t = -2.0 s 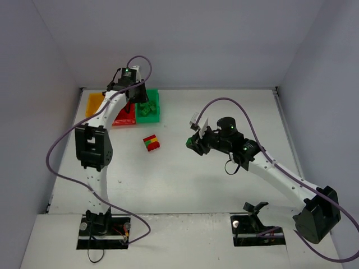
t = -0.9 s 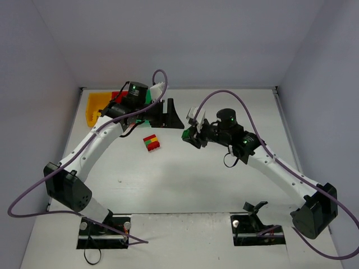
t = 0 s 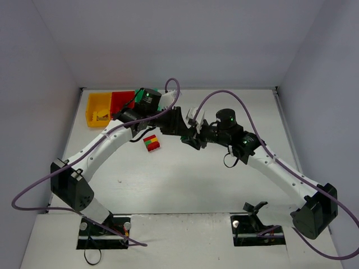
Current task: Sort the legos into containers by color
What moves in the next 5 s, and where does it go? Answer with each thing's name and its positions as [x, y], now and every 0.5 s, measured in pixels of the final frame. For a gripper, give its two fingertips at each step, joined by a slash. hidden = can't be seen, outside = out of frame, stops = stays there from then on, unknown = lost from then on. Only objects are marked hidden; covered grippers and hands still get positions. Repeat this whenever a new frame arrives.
green lego brick: [185, 135] [179, 137] [148, 105] [146, 110] stops
red studded lego brick: [153, 146] [153, 146] [153, 146] [153, 146] [153, 146] hidden hidden hidden [154, 140] [157, 143] [160, 141]
yellow lego brick: [154, 140] [154, 140] [154, 140] [154, 140] [154, 140] hidden hidden hidden [161, 139] [164, 142] [167, 141]
small green lego brick: [148, 143] [148, 143] [148, 143] [148, 143] [148, 143] hidden hidden hidden [158, 145] [161, 148] [164, 146]
red rounded lego brick: [149, 138] [149, 138] [149, 138] [149, 138] [149, 138] hidden hidden hidden [164, 142] [167, 146] [169, 144]
left gripper: [188, 134]/[187, 130] [184, 137]/[183, 132] [149, 104]/[153, 103] [140, 100]/[152, 99] [128, 103]/[138, 100] [122, 129]/[129, 126] [119, 142]/[125, 139] [126, 141]/[130, 138] [150, 138]/[148, 132] [159, 140]/[161, 136] [164, 143]/[164, 139]
right gripper: [182, 140]/[187, 132] [182, 142]/[188, 133] [188, 141]/[193, 127] [175, 144]/[180, 128] [152, 151]/[153, 136] [145, 152]/[155, 138] [144, 151]/[154, 141] [150, 155]/[157, 145] [154, 150]/[164, 141] [157, 153]/[167, 145] [160, 151]/[170, 143]

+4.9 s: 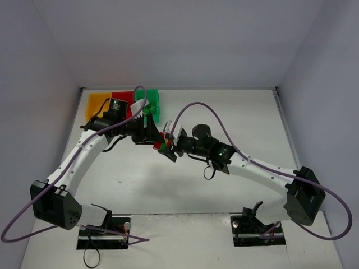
red studded lego brick: [159, 141] [163, 140] [158, 131] [140, 116] [125, 108] hidden hidden hidden hidden hidden hidden
yellow lego brick: [166, 141] [169, 139] [177, 140] [182, 142] [182, 139] [179, 135] [175, 136] [172, 137] stops
small green lego brick: [163, 147] [167, 145] [174, 147] [179, 148] [179, 146] [177, 142] [173, 143] stops
red rounded lego brick: [168, 144] [172, 143] hidden hidden [184, 140] [182, 139] [179, 139] stops
left gripper: [163, 143]/[163, 138] [165, 142]/[166, 139] [160, 133]/[161, 129] [140, 118]/[143, 115] [121, 109]/[131, 106] [143, 117]/[149, 112] [170, 129]/[169, 124] [174, 135]/[172, 130] stops
right gripper: [159, 151]/[169, 143] [162, 150]/[172, 142] [170, 151]/[179, 144] [175, 153]/[184, 145] [175, 150]/[184, 143] [173, 147]/[181, 140] [169, 148]/[179, 141] [167, 150]/[178, 143] [166, 150]/[177, 143] [167, 150]/[179, 142] [168, 152]/[181, 140]

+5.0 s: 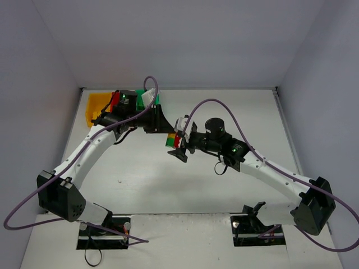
yellow lego brick: [172, 135] [171, 135] [167, 128] [164, 122] [164, 121] [159, 125] [129, 113] [108, 108] [102, 114] hidden hidden
small green lego brick: [170, 142] [170, 142] [167, 135] [165, 128] [166, 127] [173, 123] [182, 125] [181, 131] [178, 135] [175, 138] [175, 139]
red rounded lego brick: [177, 140] [177, 139] [174, 130] [171, 123] [170, 120] [177, 117] [185, 119] [183, 125] [179, 128] [175, 131] [175, 133]
left gripper: [174, 134]/[174, 130] [174, 134]/[174, 131] [169, 126]/[170, 123] [165, 120]/[167, 117] [164, 120]/[166, 117] [158, 125]/[161, 122] [127, 115]/[131, 111] [107, 107]/[113, 103] [113, 109]/[123, 102] [168, 118]/[165, 113] [176, 130]/[173, 125]
right gripper: [168, 152]/[181, 140] [169, 149]/[181, 138] [168, 143]/[180, 132] [163, 136]/[174, 124] [164, 131]/[171, 122] [170, 127]/[177, 119] [180, 129]/[185, 121] [179, 135]/[183, 127] [177, 139]/[181, 131] [174, 142]/[180, 135] [173, 143]/[181, 137]

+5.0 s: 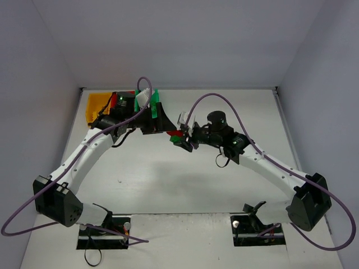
small green lego brick: [175, 139] [176, 140] [173, 135] [172, 128] hidden hidden hidden hidden hidden hidden [149, 104]
red rounded lego brick: [175, 133] [176, 134] [173, 129] [171, 122] [170, 122] [162, 117] [137, 106] [125, 103] stops
left gripper: [176, 131]/[173, 126] [177, 132]/[177, 129] [173, 127]/[174, 124] [170, 121]/[172, 117] [169, 121]/[171, 117] [161, 117]/[164, 113] [136, 108]/[141, 104] [123, 105]/[133, 101] [118, 117]/[127, 114] [114, 142]/[120, 136] [112, 153]/[117, 145]
right gripper: [173, 143]/[181, 137] [174, 145]/[182, 138] [172, 143]/[180, 132] [166, 133]/[177, 122] [168, 129]/[175, 123] [172, 142]/[179, 135] [178, 149]/[183, 142] [174, 143]/[179, 135] [153, 120]/[157, 113] [143, 113]/[142, 106] [162, 103]/[168, 98]

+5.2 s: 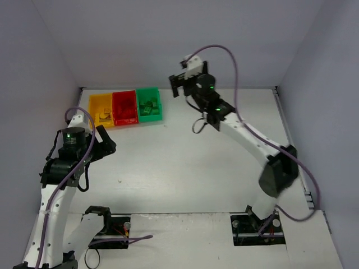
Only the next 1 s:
left gripper: [111, 153]/[116, 146] [100, 162]/[98, 148] [94, 171]/[89, 154]
right gripper: [174, 96]/[185, 92] [226, 123]/[238, 126] [234, 143]/[247, 146]

